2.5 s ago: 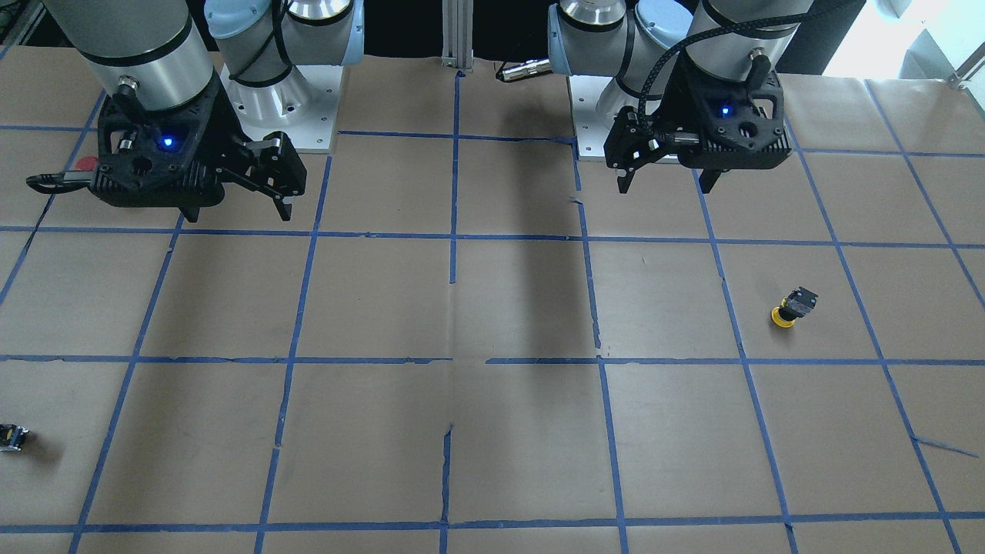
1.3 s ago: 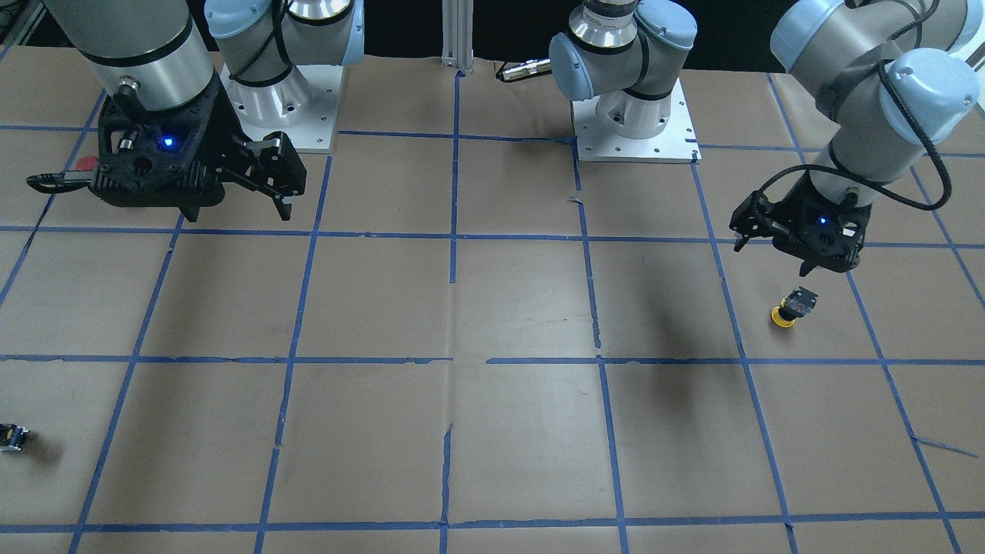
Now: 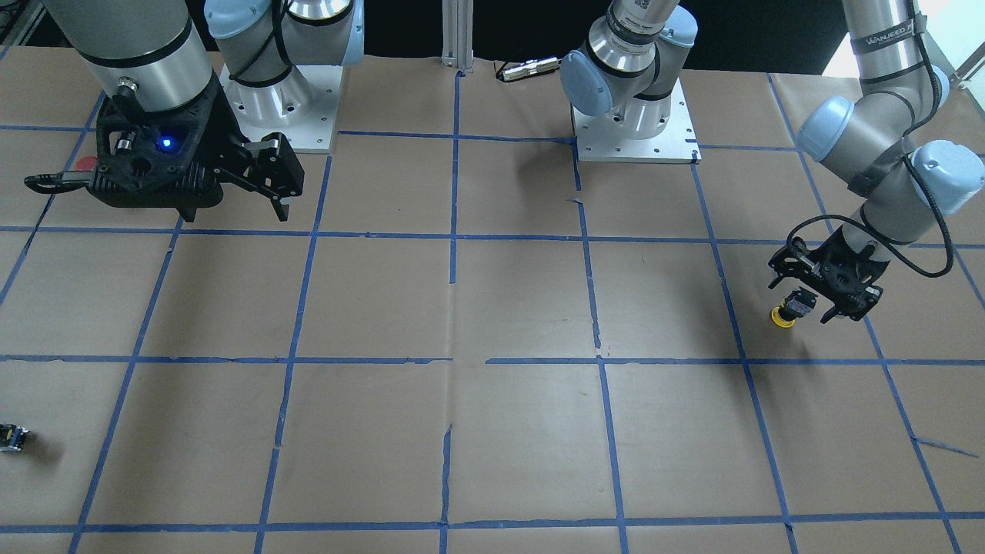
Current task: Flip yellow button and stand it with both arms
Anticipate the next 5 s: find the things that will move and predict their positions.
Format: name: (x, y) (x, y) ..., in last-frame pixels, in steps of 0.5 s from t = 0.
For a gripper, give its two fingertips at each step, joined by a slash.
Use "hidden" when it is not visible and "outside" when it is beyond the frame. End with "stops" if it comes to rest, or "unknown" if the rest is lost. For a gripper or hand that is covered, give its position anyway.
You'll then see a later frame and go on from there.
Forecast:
yellow push button: (794, 308) (794, 308) (794, 308) (794, 308) (792, 306) (781, 299) (706, 263) (598, 214) (489, 166) (441, 141) (436, 135)
robot's left gripper: (820, 318)/(772, 287) (815, 318)/(772, 290) (815, 317)/(774, 290) (814, 315)/(775, 290) (808, 314)/(780, 295) (802, 307)/(781, 293) (729, 272)/(711, 252) (620, 224)/(609, 200) (485, 174)/(478, 143) (447, 144)/(445, 111) (444, 146)/(444, 112)

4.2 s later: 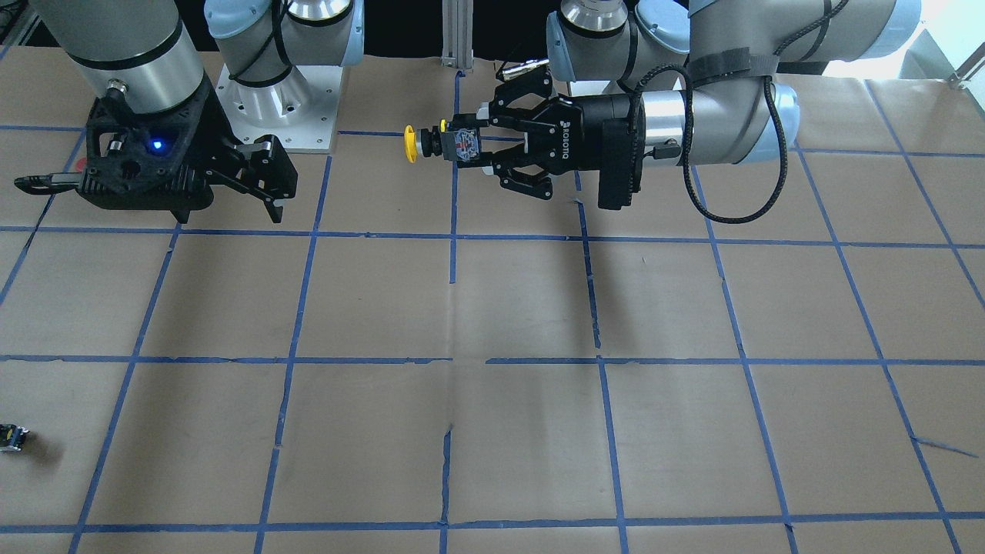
yellow push button: (443, 145) (439, 139) (434, 133) (428, 125) (419, 116) (415, 115) (412, 114) (411, 113) (410, 112) (409, 110) (400, 112)
robot's left gripper: (457, 157)/(453, 124) (445, 144)/(444, 110) (444, 146)/(444, 112) (437, 137)/(437, 105) (427, 129)/(428, 96) (423, 129)/(424, 96) (421, 128)/(423, 95) (419, 127)/(420, 93) (418, 126)/(420, 92) (418, 125)/(419, 92) (419, 130)/(422, 85)
robot's right gripper: (276, 216)/(192, 216) (275, 216)/(192, 216) (272, 214)/(188, 214) (269, 195)/(188, 197) (259, 159)/(213, 160) (262, 128)/(253, 114) (326, 103)/(321, 75) (374, 112)/(364, 82) (383, 116)/(373, 89) (404, 104)/(397, 91) (405, 103)/(397, 91)

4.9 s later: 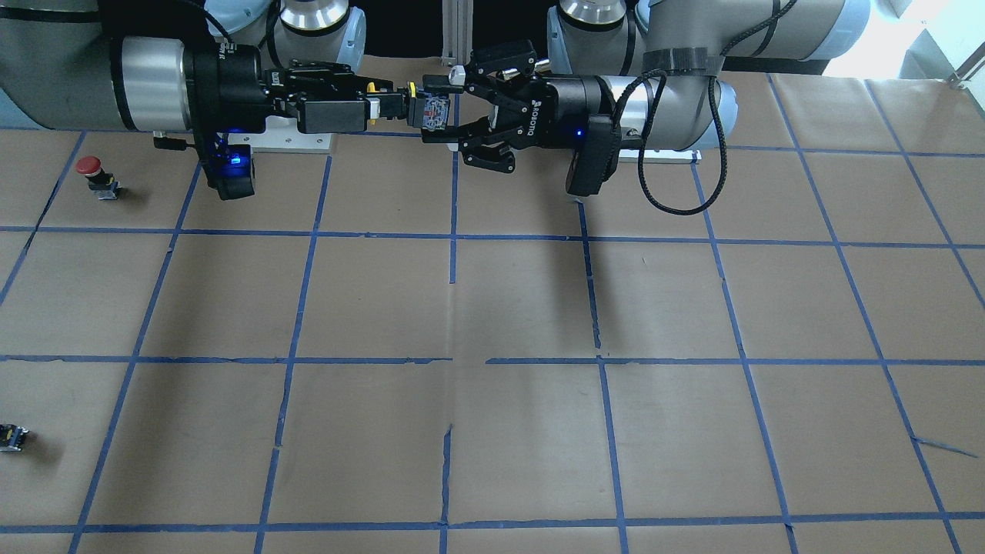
yellow push button: (409, 109) (328, 131) (246, 153) (168, 176) (118, 219) (68, 261) (40, 288) stops
robot's left gripper: (419, 128)/(421, 87) (432, 137)/(435, 59) (466, 162)/(455, 94) (505, 202)/(481, 146) (564, 234)/(527, 188) (629, 253)/(576, 222) (693, 239)/(623, 226) (700, 216)/(627, 212) (695, 214)/(623, 213) (700, 214)/(628, 213) (696, 207)/(622, 204)
robot's right gripper: (405, 103)/(398, 91) (379, 110)/(372, 99) (264, 140)/(250, 132) (173, 174)/(152, 166) (103, 234)/(80, 225) (49, 272)/(30, 260) (49, 292)/(37, 276) (44, 299)/(39, 279) (56, 299)/(54, 279) (33, 301)/(28, 256) outside

